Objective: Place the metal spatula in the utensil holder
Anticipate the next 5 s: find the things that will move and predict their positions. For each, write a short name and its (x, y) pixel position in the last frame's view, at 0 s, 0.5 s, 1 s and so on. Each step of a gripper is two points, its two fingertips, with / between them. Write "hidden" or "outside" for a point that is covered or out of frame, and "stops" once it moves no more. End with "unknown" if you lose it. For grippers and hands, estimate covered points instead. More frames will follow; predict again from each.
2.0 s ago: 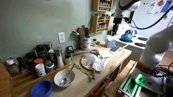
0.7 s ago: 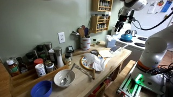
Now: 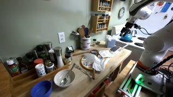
gripper: (123, 36)/(120, 36) (124, 39)/(121, 38) (122, 41)/(120, 40) (122, 43)/(120, 42) (120, 44)/(118, 43) (120, 44)/(118, 43) (120, 45)/(118, 44) (118, 47)/(116, 46) (117, 48)/(115, 47) (116, 49)/(115, 47) (116, 48)/(116, 47)

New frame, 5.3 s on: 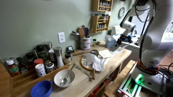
metal spatula with dark handle: (109, 50) (109, 48) (109, 45) (109, 42) (108, 39) (107, 36) (106, 33) (105, 31) (104, 31) (102, 29) (101, 24)
gripper: (116, 47)/(116, 46) (116, 45)/(116, 45) (116, 42)/(115, 42) (116, 40)/(116, 39) (115, 36)/(115, 36) (113, 32)/(113, 32) (112, 27)/(111, 27) (109, 24)/(109, 24) (107, 24)/(107, 24) (107, 22)/(107, 23) (104, 17)/(104, 17)

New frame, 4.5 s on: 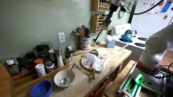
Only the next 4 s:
metal spatula with dark handle: (102, 29) (101, 24) (98, 23) (95, 23) (92, 25) (91, 28) (90, 33) (89, 35) (88, 36)
gripper: (106, 22)/(106, 22) (104, 17)/(104, 17) (100, 14)/(100, 15) (98, 14)/(98, 15) (95, 17)/(95, 17) (94, 21)/(94, 22) (93, 25)/(93, 26) (92, 28)/(93, 28) (91, 22)/(93, 25)

